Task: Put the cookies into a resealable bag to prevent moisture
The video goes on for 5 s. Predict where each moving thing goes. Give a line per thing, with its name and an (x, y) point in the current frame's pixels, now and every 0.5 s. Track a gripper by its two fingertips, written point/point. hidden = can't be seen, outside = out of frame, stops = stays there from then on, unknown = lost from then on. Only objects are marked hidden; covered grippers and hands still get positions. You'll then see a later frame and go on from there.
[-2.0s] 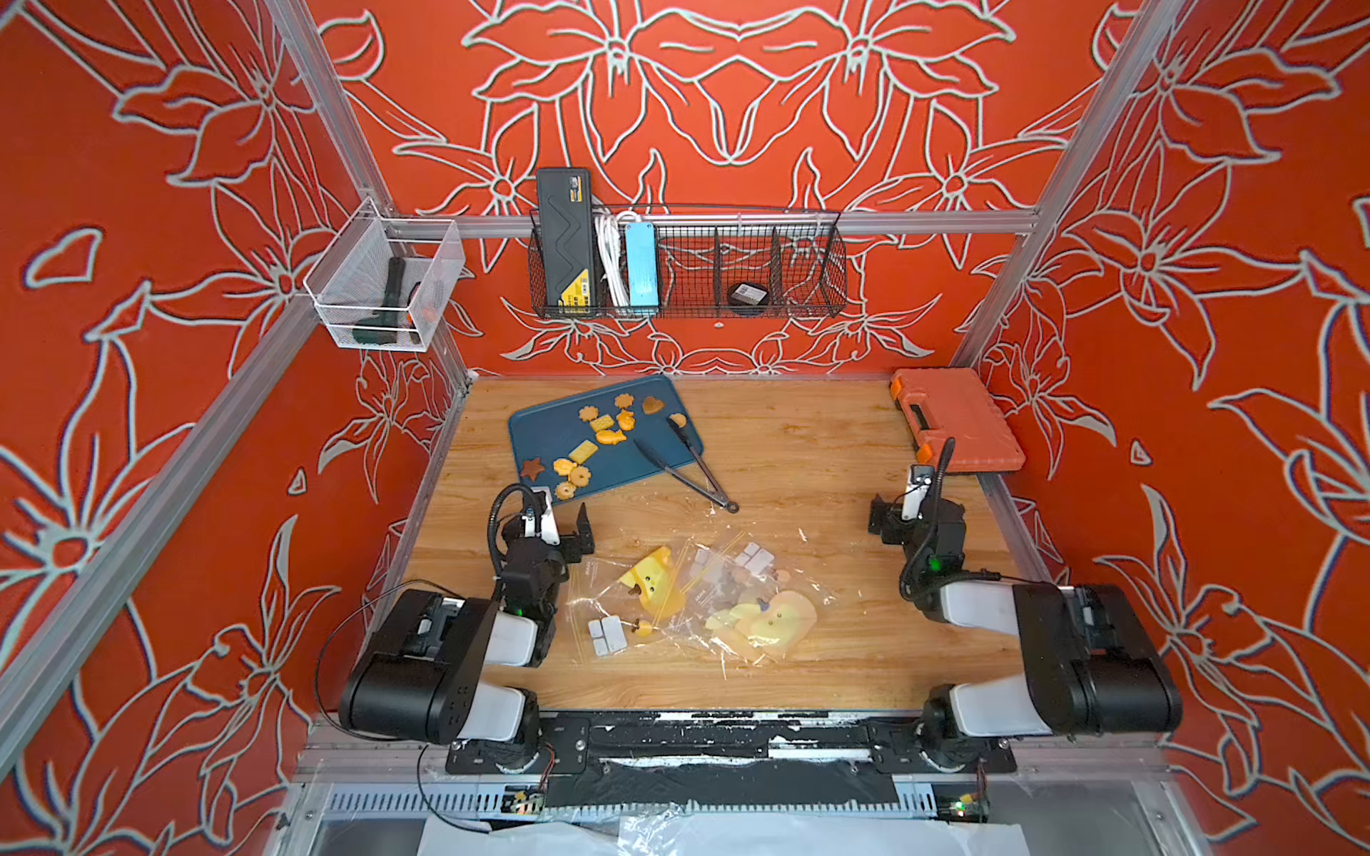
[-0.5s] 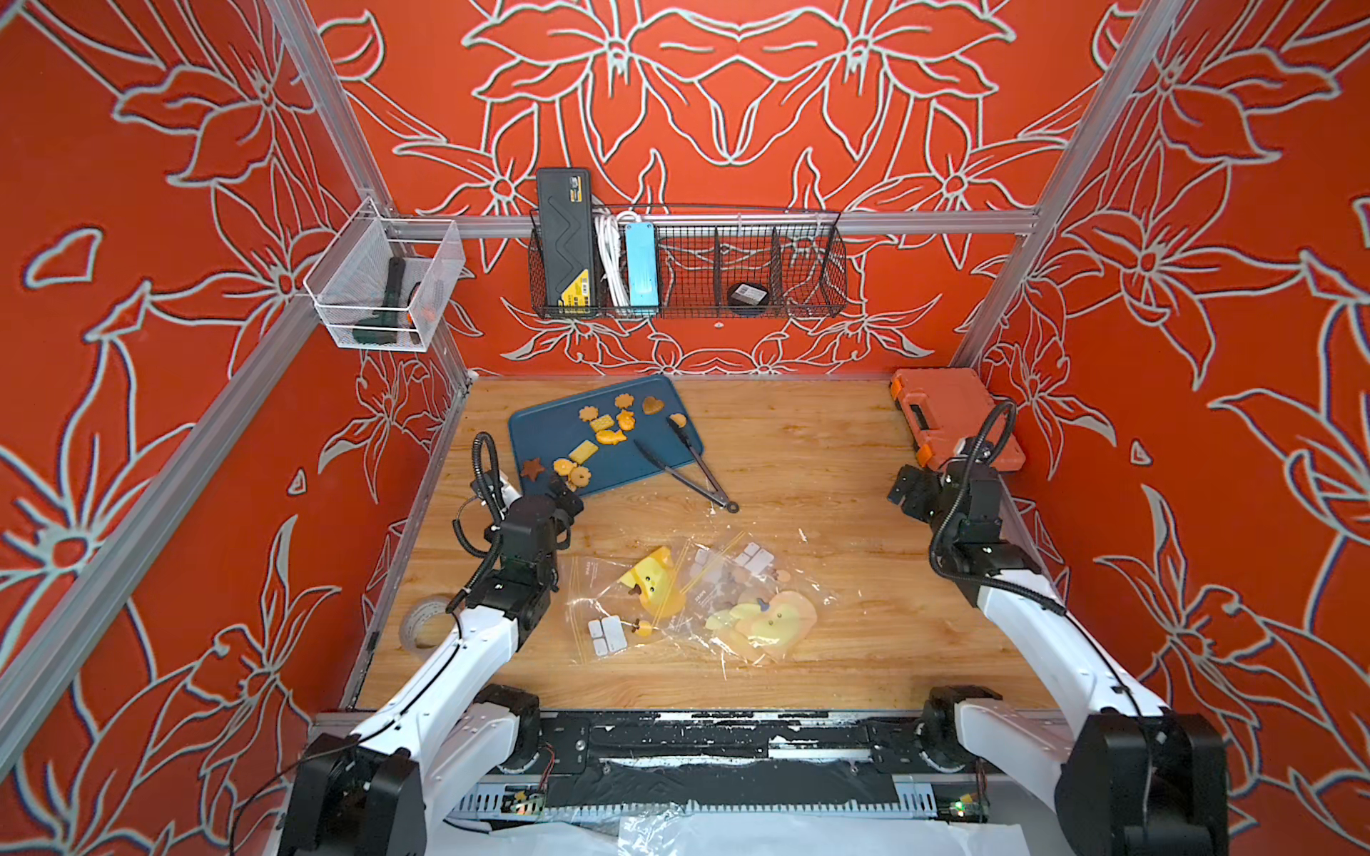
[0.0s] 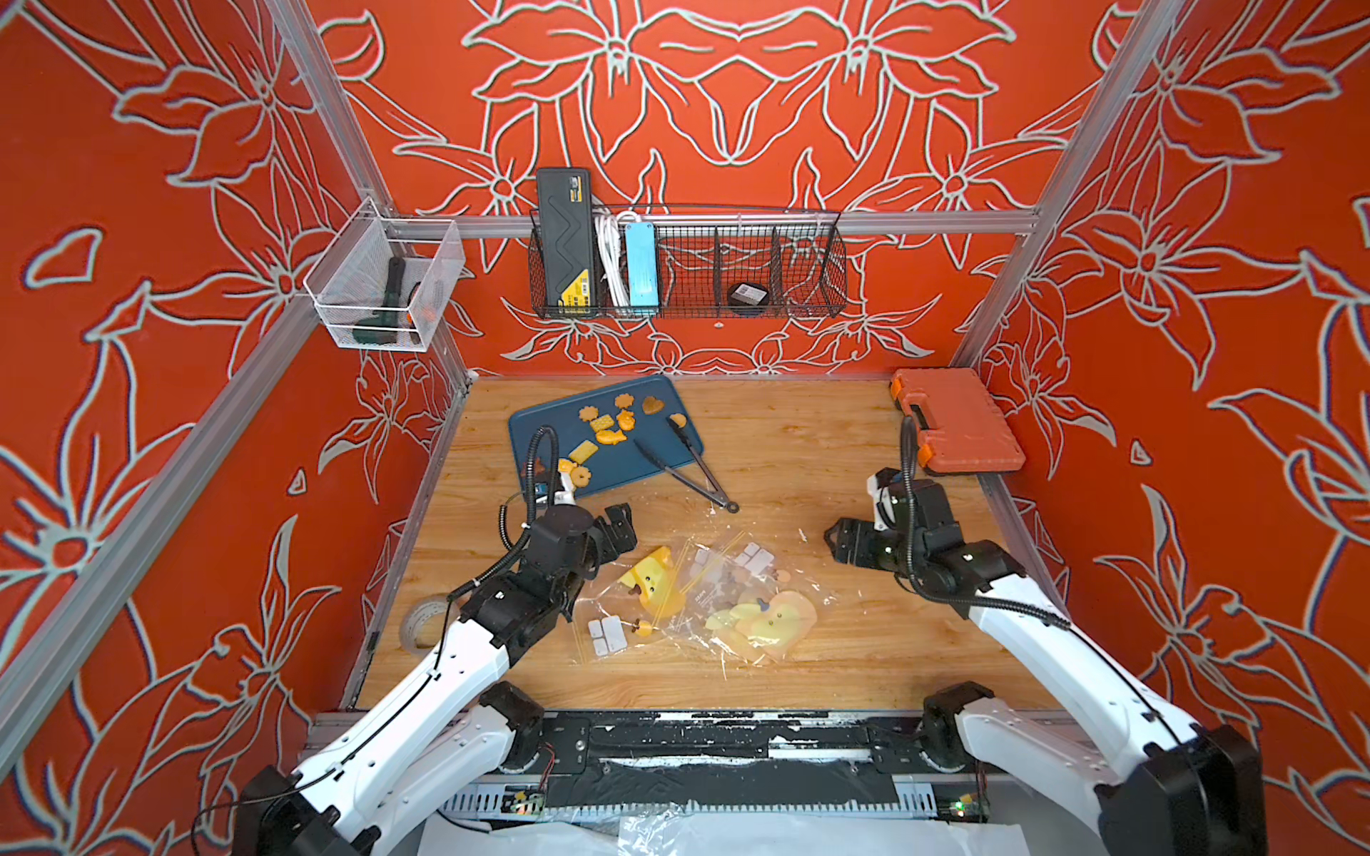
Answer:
blue tray: (606, 439) (606, 439) (606, 439) (606, 439) (606, 439) (616, 443) (634, 447) (668, 454) (701, 461) (717, 464) (717, 464)
black tongs: (687, 464) (687, 464) (687, 464) (687, 464) (688, 465) (699, 475) (717, 487) (747, 503) (778, 519) (792, 526) (792, 526)
orange flower cookie: (578, 475) (578, 475) (578, 475) (578, 475) (579, 475) (587, 479) (603, 484) (635, 490) (666, 496) (681, 499) (681, 499)
round golden cookie: (565, 490) (565, 490) (565, 490) (565, 490) (566, 490) (573, 493) (588, 496) (619, 501) (649, 507) (664, 509) (664, 509)
yellow shaped cookie: (563, 467) (563, 467) (563, 467) (563, 467) (564, 467) (573, 469) (591, 472) (622, 477) (653, 481) (668, 484) (668, 484)
brown star cookie: (533, 469) (533, 469) hidden (533, 469) (534, 469) (541, 469) (557, 470) (589, 474) (621, 478) (636, 479) (636, 479)
brown heart cookie: (653, 404) (653, 404) (653, 404) (653, 404) (654, 405) (665, 410) (684, 416) (718, 425) (752, 434) (768, 439) (768, 439)
left gripper: (625, 507)/(634, 541) (647, 505)/(653, 537) (577, 480)/(587, 498) (539, 484)/(550, 496) (540, 484)/(550, 497) (543, 488)/(554, 500) (558, 494)/(567, 509) (593, 507)/(599, 526) (628, 520)/(632, 544) (663, 543)/(662, 569) (695, 568)/(688, 596)
right gripper: (830, 554)/(830, 526) (794, 554)/(796, 524) (730, 471)/(730, 447) (701, 441)/(700, 418) (690, 443)/(688, 426) (701, 448)/(699, 434) (720, 456)/(718, 443) (754, 470)/(752, 456) (789, 484)/(787, 469) (813, 533)/(812, 512) (821, 608)/(821, 576)

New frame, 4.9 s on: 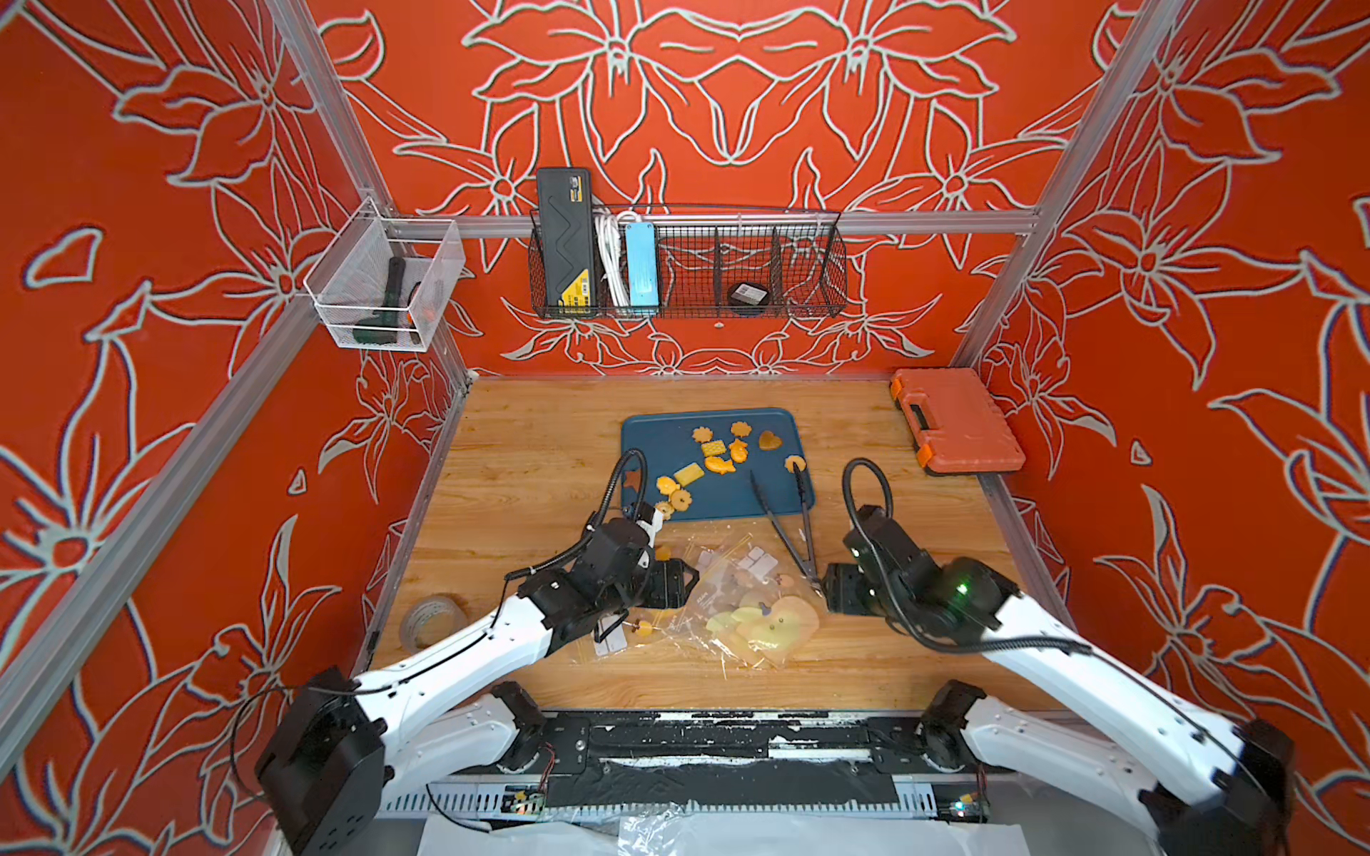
left gripper: (693, 569)/(687, 597) (704, 560)/(696, 588) (709, 561)/(701, 588) (715, 555)/(709, 579) (721, 550)/(714, 572) (720, 548)/(715, 570) (722, 554)/(718, 574) (730, 569)/(726, 582) (732, 580)/(728, 589) (729, 591)/(724, 599) (729, 603)/(725, 610)
right gripper: (826, 603)/(826, 571) (788, 639)/(788, 608) (813, 651)/(813, 625) (820, 623)/(823, 602) (810, 602)/(814, 591) (823, 604)/(825, 596) stops

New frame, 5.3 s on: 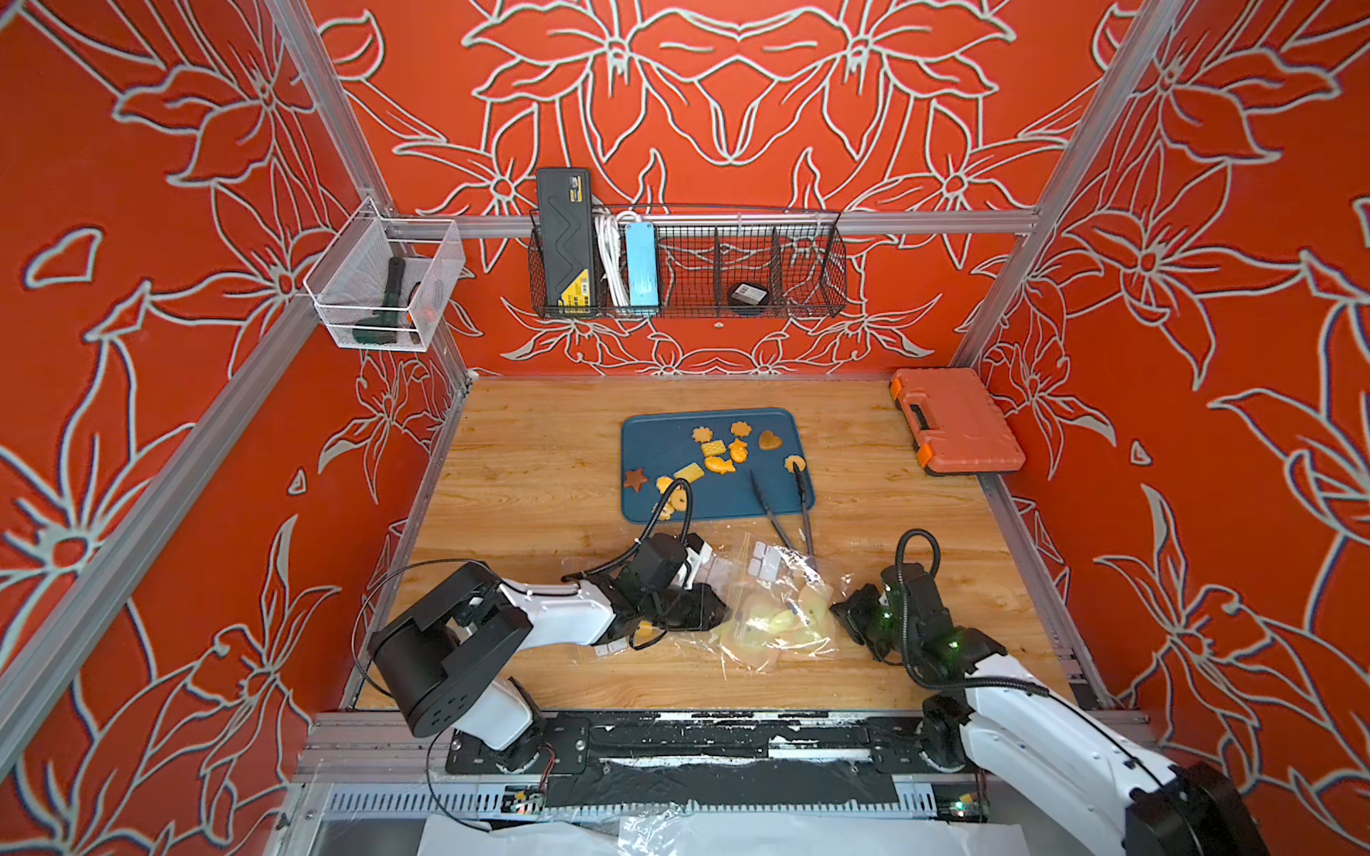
black tongs: (792, 526) (792, 526) (792, 526) (792, 526) (792, 526) (792, 526) (792, 526) (793, 526) (803, 524) (783, 527) (748, 527)
clear resealable bag with yellow print: (779, 595) (779, 592) (735, 513) (615, 438) (528, 452) (576, 468) (591, 471) (595, 471) (593, 471) (592, 454) (596, 447)
left gripper: (730, 610)/(726, 616) (731, 605)/(727, 612) (690, 530)/(689, 540) (602, 449)/(605, 460) (565, 448)/(567, 457) (616, 471)/(616, 480) (625, 477)/(625, 486) (629, 475)/(629, 484) (627, 475)/(627, 484) (624, 458)/(624, 467) (624, 452)/(624, 460)
right gripper: (833, 612)/(835, 603) (831, 612)/(836, 601) (828, 587)/(833, 569) (823, 563)/(826, 537) (810, 560)/(815, 531) (794, 556)/(806, 533) (784, 556)/(809, 544) (782, 556)/(810, 548) (797, 554)/(820, 544) (776, 550)/(800, 537) (745, 545)/(767, 530)

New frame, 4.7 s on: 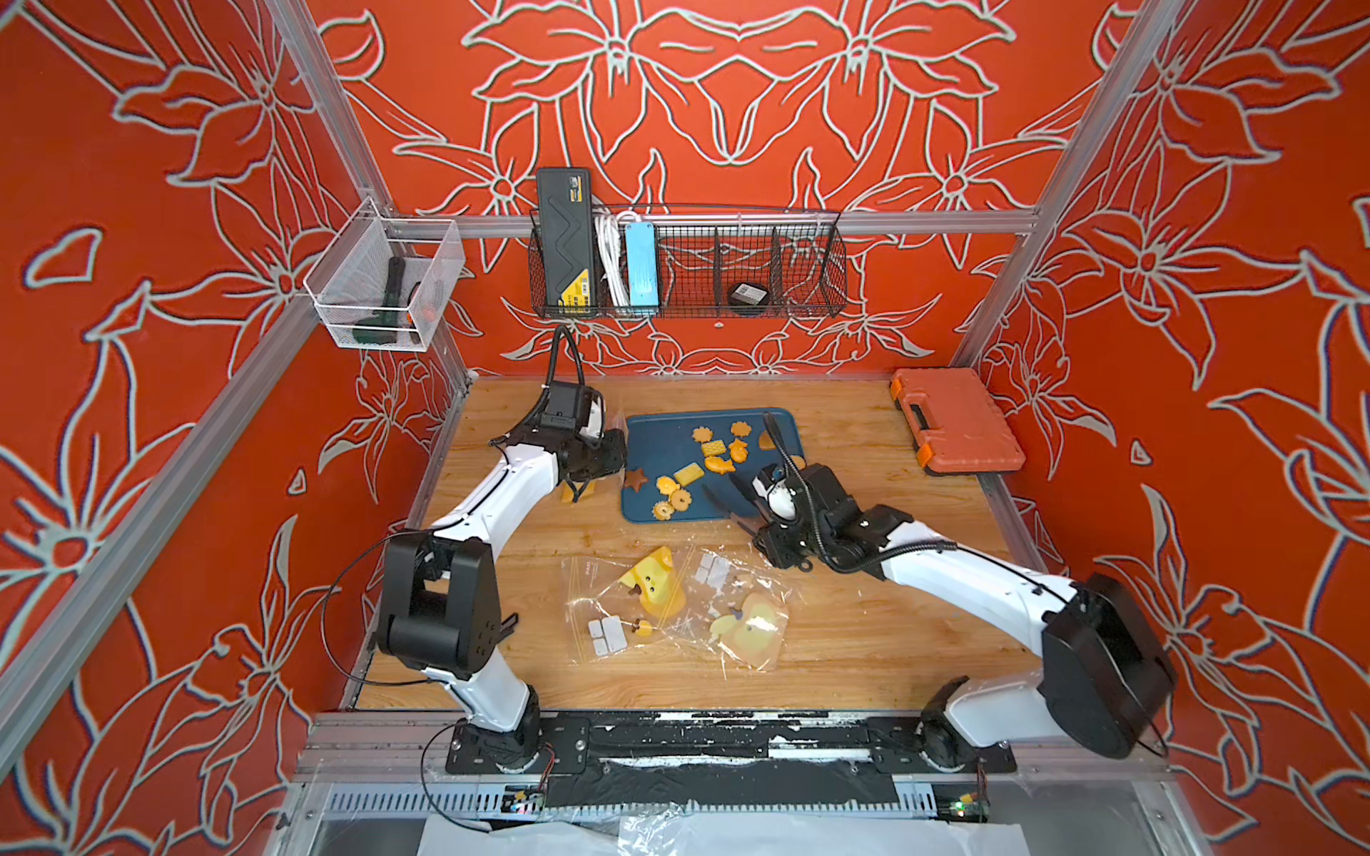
black tongs: (766, 529) (736, 526) (733, 521) (749, 516) (731, 494) (712, 473) (702, 472) (699, 476) (686, 476) stops
clear resealable bag with yellow print: (593, 443) (598, 449) (602, 452) (606, 452) (613, 455) (619, 459) (626, 460) stops
orange flower cookie: (681, 499) (681, 499) (689, 493) (702, 484) (681, 463) (659, 443) (653, 447) (660, 458) (651, 468) stops
right gripper: (760, 548)/(784, 533) (735, 543)/(756, 528) (736, 540)/(755, 525) (753, 537)/(771, 522) (736, 514)/(752, 499) (718, 490)/(734, 475) (709, 489)/(723, 474) (706, 495)/(721, 480) (696, 495)/(711, 480) (686, 490)/(702, 474) (683, 487)/(702, 471)

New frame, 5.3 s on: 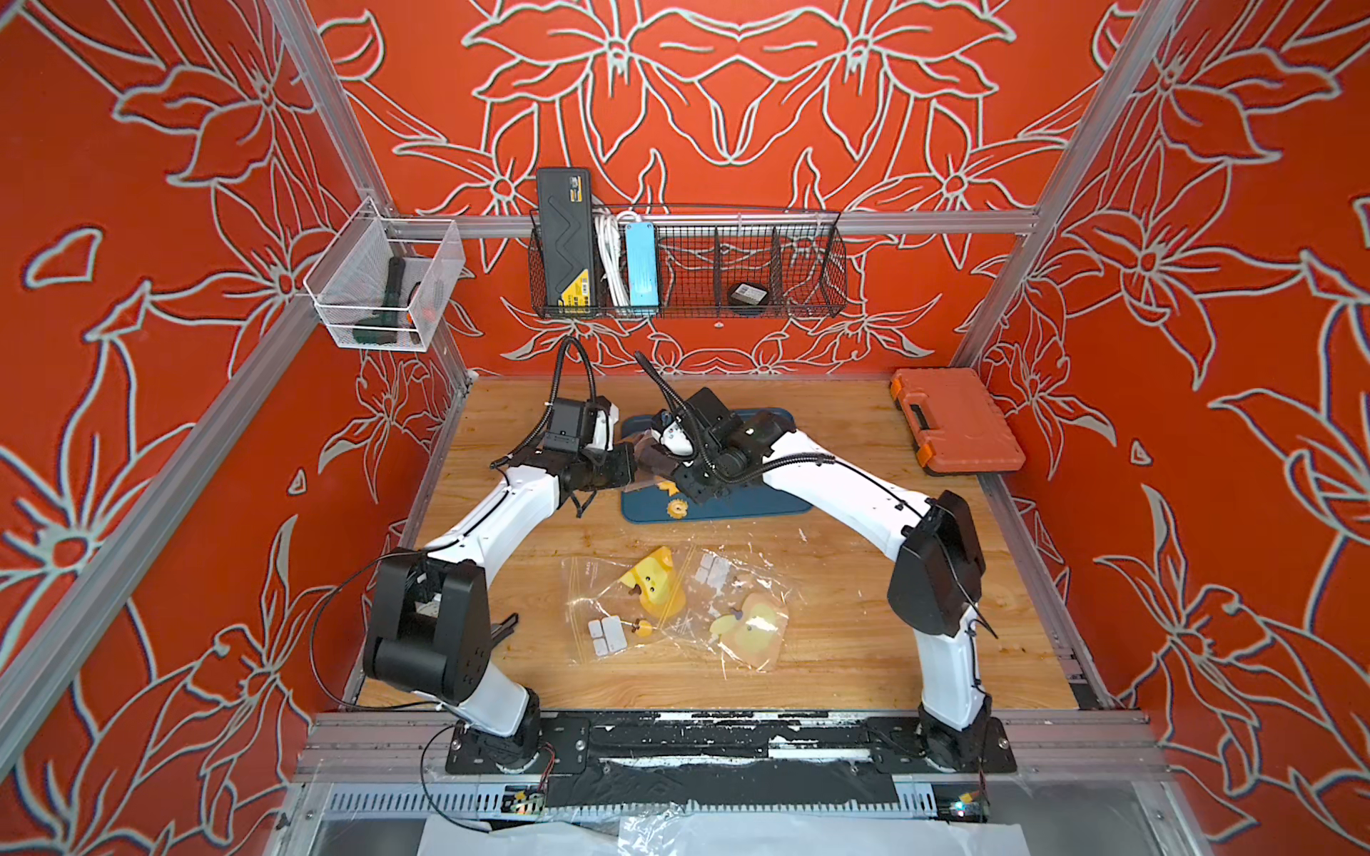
black tongs: (681, 471) (702, 486) (724, 503) (734, 517) (720, 521) (716, 516) (721, 521) (729, 521) (728, 502) (715, 484) (695, 481)
clear resealable bag with yellow print: (636, 460) (627, 453) (617, 446) (605, 441) (596, 442) (599, 444) (605, 447) (612, 449) (622, 453) (632, 457) (637, 462)
orange flower cookie: (640, 471) (632, 464) (623, 456) (616, 452) hidden hidden hidden hidden hidden hidden hidden
round golden cookie: (677, 509) (677, 509) (677, 509) (677, 509) (677, 509) (682, 507) (692, 504) (701, 502) (693, 476) (675, 454) (658, 461)
left gripper: (631, 462)/(631, 471) (618, 459)/(619, 468) (604, 456)/(606, 464) (600, 455)/(601, 464) (611, 458)/(611, 467) (614, 459)/(614, 468) (620, 462)/(620, 471) (625, 462)/(625, 471) (633, 466)/(633, 474) stops
right gripper: (681, 486)/(702, 469) (703, 504)/(724, 487) (727, 524)/(748, 507) (736, 539)/(758, 521) (720, 539)/(741, 521) (716, 534)/(736, 517) (723, 539)/(740, 524) (728, 538)/(745, 523) (730, 523)/(747, 508) (722, 507)/(739, 492) (703, 503)/(720, 488)

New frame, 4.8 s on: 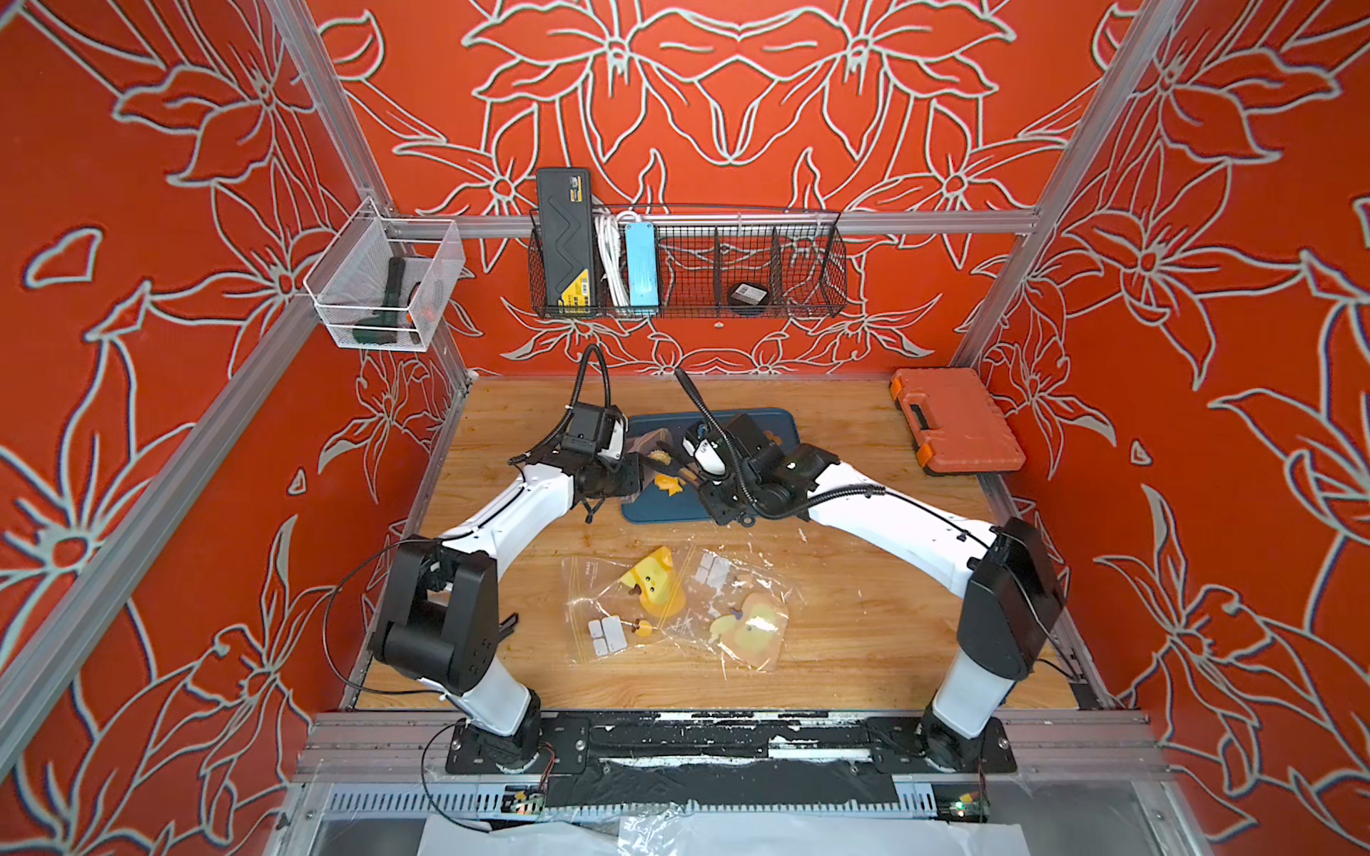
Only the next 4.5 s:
black tongs: (698, 481) (689, 481) (679, 477) (696, 486) (728, 516) (709, 511) (707, 507) (719, 492) (713, 482) (688, 480)
left gripper: (640, 471)/(640, 479) (640, 471)/(640, 479) (640, 471)/(640, 479) (638, 471)/(638, 479) (625, 462)/(625, 471) (616, 456)/(616, 464) (618, 456)/(618, 464) (624, 461)/(624, 470) stops
right gripper: (706, 503)/(723, 488) (696, 503)/(713, 488) (683, 499)/(704, 481) (700, 507)/(721, 490) (732, 539)/(753, 522) (711, 533)/(732, 516) (711, 528)/(729, 513) (727, 519)/(745, 504) (722, 509)/(739, 494) (695, 502)/(712, 487)

